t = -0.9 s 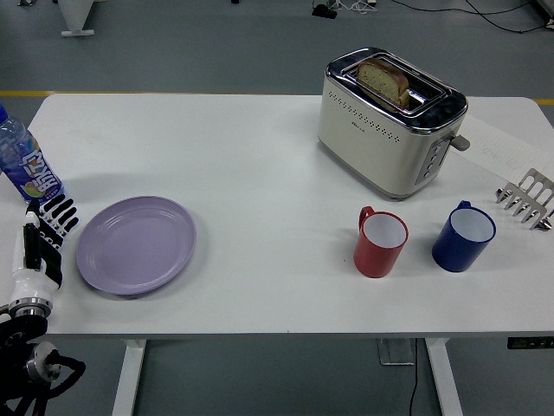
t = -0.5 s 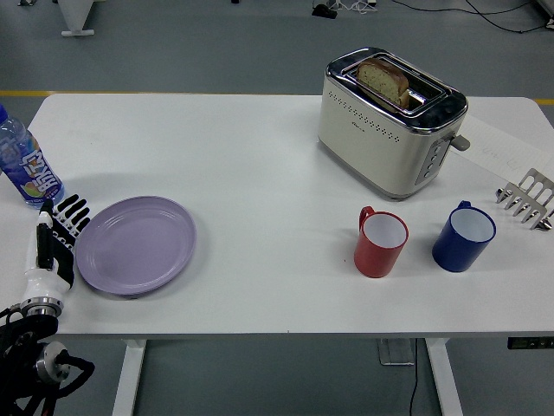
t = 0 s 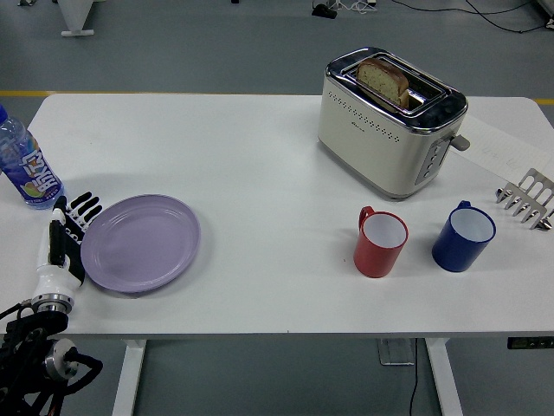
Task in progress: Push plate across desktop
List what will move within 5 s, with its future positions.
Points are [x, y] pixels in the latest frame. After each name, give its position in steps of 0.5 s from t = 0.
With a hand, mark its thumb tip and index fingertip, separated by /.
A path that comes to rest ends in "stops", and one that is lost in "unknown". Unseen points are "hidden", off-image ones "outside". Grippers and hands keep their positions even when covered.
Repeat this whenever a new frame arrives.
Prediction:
purple plate: [140, 244] [158, 242] [180, 246] [195, 249] [207, 251] [222, 255] [238, 261] [252, 268] [264, 274] stops
black and white robot hand: [62, 198]/[90, 194] [85, 198]/[112, 195] [109, 199]/[136, 196] [126, 197]/[152, 195] [139, 196]/[166, 194] [156, 197]/[183, 197] [175, 201]/[202, 202] [191, 204]/[218, 206] [204, 207]/[231, 209] [187, 186]/[214, 188] [138, 172]/[167, 173]

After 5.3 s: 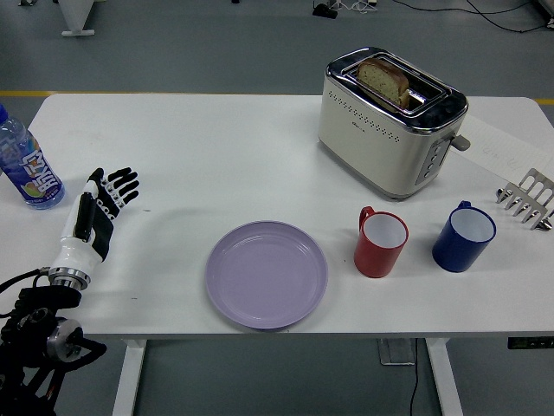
black and white robot hand: [100, 169]/[130, 170] [60, 171]/[91, 171] [48, 172]/[79, 172] [40, 173]/[72, 173] [36, 171]/[67, 172] [35, 169]/[66, 172] [36, 170]/[67, 172] [41, 174]/[71, 176] [47, 176]/[77, 179] [48, 175]/[77, 178] [43, 174]/[73, 176]

